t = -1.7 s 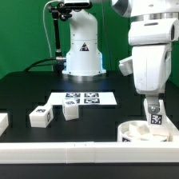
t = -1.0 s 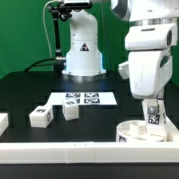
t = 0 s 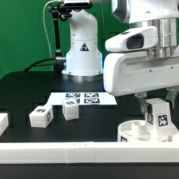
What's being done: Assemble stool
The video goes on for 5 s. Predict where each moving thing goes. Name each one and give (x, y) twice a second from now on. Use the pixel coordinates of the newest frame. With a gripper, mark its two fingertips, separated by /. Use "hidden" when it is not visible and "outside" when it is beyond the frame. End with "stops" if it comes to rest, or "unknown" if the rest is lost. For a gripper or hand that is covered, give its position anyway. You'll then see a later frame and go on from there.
white stool leg: (159, 119) (158, 118) (158, 118) (159, 118) (162, 118) (164, 118) (164, 118) (162, 118) stops
gripper: (150, 113)/(165, 110) (149, 112)/(167, 110) (150, 111)/(168, 110) (154, 109)/(169, 111) (159, 109)/(168, 111) (165, 109)/(168, 112) (170, 108)/(167, 113) (171, 108)/(164, 114) (162, 88)/(159, 92) (146, 81)/(147, 82) (121, 84)/(131, 83)

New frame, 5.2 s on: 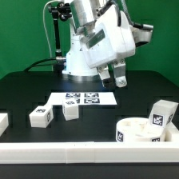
gripper: (109, 87)/(120, 86) (104, 89)/(125, 86) (100, 92)/(131, 91) (97, 95)/(130, 91) (90, 105)/(119, 103) (86, 107)/(115, 105) (65, 108)/(93, 107) (52, 109)/(80, 108) (61, 109)/(88, 107) (62, 105)/(88, 103) (58, 107)/(84, 104)

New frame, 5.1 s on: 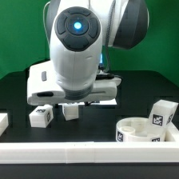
white stool leg: (70, 109) (70, 109) (70, 109) (70, 109) (70, 109) (70, 109) (70, 109) (72, 109) (74, 107) (79, 100) (99, 93)
white stool leg: (42, 116) (42, 116) (42, 116) (42, 116) (42, 116) (42, 116) (41, 115) (41, 113) stops
gripper: (58, 106)/(84, 104) (58, 104)/(83, 102) (60, 108)/(85, 106) (59, 109)/(84, 107) (61, 107)/(87, 104) (61, 108)/(87, 105) (62, 113)/(88, 109) (60, 115)/(85, 111) (67, 115)/(80, 112) (74, 105)/(87, 104) (91, 96)/(106, 96)

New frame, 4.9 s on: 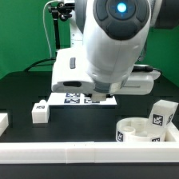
white stool leg: (98, 93) (100, 96) (107, 92) (113, 93) (120, 93) (126, 94) (127, 97) (125, 101) (124, 103) (126, 103) (126, 104)
gripper: (91, 95)/(106, 95) (92, 101)/(107, 101) (101, 92)/(118, 92) (104, 95)/(121, 95) (115, 85)/(134, 83) (117, 87)/(136, 84) (117, 90)/(136, 88) (118, 92)/(136, 89) (115, 95)/(133, 93) (119, 96)/(137, 93) (116, 96)/(134, 94)

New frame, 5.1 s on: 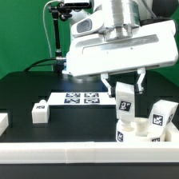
round white stool seat: (141, 133) (140, 132) (139, 132) (137, 133) (135, 133) stops
white stool leg: (161, 118) (161, 118) (159, 118) (157, 118) (155, 119) stops
white stool leg: (125, 104) (128, 108) (127, 110) (123, 111) (120, 111) (118, 113) stops
gripper: (117, 97)/(135, 94) (120, 99)/(138, 97) (121, 102)/(138, 100) (114, 102)/(132, 100) (115, 102)/(132, 100) (104, 97)/(138, 94) (96, 92)/(131, 89) (96, 92)/(131, 89) (98, 95)/(133, 91) (102, 93)/(136, 87) (103, 95)/(136, 89)

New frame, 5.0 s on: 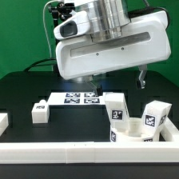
round white stool seat: (135, 133) (135, 133) (135, 133) (135, 133) (137, 132) (141, 131) (139, 130) (135, 133) stops
white stool leg: (155, 119) (155, 119) (155, 119) (155, 119) (156, 118) (160, 117) (159, 115) (156, 116) stops
white stool leg: (117, 113) (117, 113) (117, 113) (117, 113) (119, 113) (122, 114) (123, 115) (126, 115) stops
gripper: (103, 95)/(136, 89) (98, 100)/(129, 90) (97, 101)/(124, 90) (106, 105)/(118, 94) (129, 119)/(131, 106) (115, 100)/(117, 97) (114, 97)/(114, 97) (114, 96)/(114, 95) (113, 100)/(116, 92) (127, 105)/(125, 94) (136, 113)/(133, 101)

